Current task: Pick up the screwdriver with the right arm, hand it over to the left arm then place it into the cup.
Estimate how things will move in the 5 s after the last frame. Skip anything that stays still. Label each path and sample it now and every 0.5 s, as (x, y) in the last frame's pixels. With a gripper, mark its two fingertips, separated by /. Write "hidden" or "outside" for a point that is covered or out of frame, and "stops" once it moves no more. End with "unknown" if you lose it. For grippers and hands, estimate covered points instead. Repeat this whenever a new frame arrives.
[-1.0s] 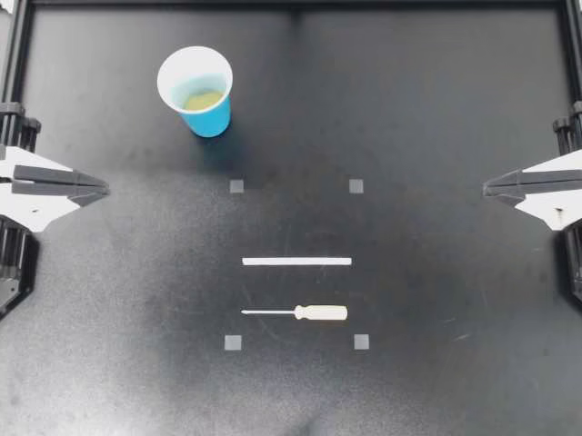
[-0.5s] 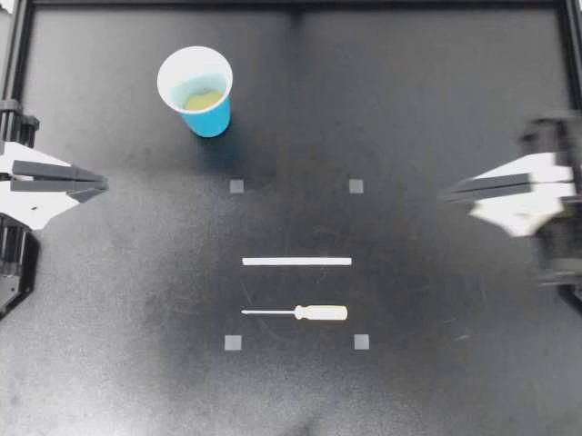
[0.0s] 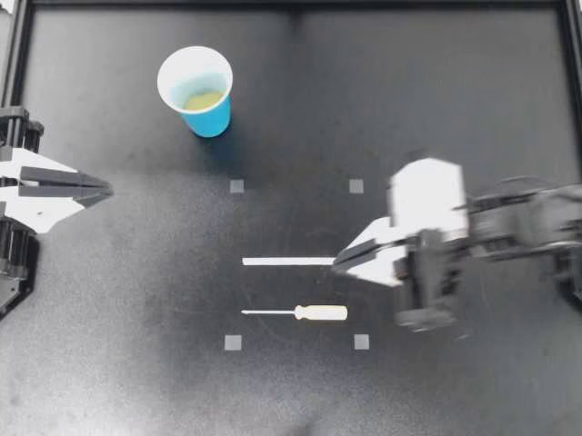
yellow-handled screwdriver: (300, 312) (300, 312) (300, 312) (300, 312) (295, 307) (279, 297) (249, 244) (225, 216) (215, 204) (210, 196) (187, 140)
robot's left gripper: (100, 188)/(99, 196) (103, 194)/(102, 203) (100, 195)/(100, 204) (100, 195)/(100, 204) (100, 195)/(99, 204) (115, 175)/(111, 230) (149, 160)/(148, 222) (192, 165)/(190, 227) (200, 187)/(199, 207) (199, 194)/(199, 198) (173, 125)/(174, 128)
robot's right gripper: (345, 264)/(345, 256) (309, 308)/(311, 258) (301, 323)/(302, 279) (306, 324)/(307, 282) (310, 312)/(310, 304) (292, 309)/(293, 302) (258, 233)/(259, 225) (230, 213)/(231, 205) (225, 208)/(226, 199) (223, 222)/(228, 180) (262, 217)/(269, 152)

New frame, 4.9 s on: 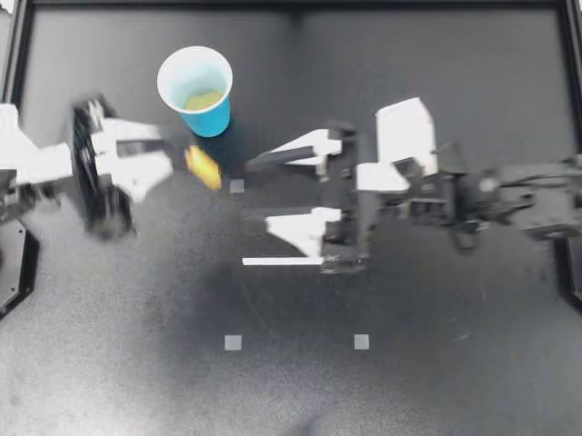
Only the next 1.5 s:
yellow-handled screwdriver: (193, 155) (166, 80) (182, 88) (191, 93)
robot's left gripper: (182, 153)/(183, 157) (155, 65)/(157, 67) (186, 56)/(190, 61) (174, 37)/(203, 73)
robot's right gripper: (248, 220)/(255, 156) (290, 213)/(295, 148) stops

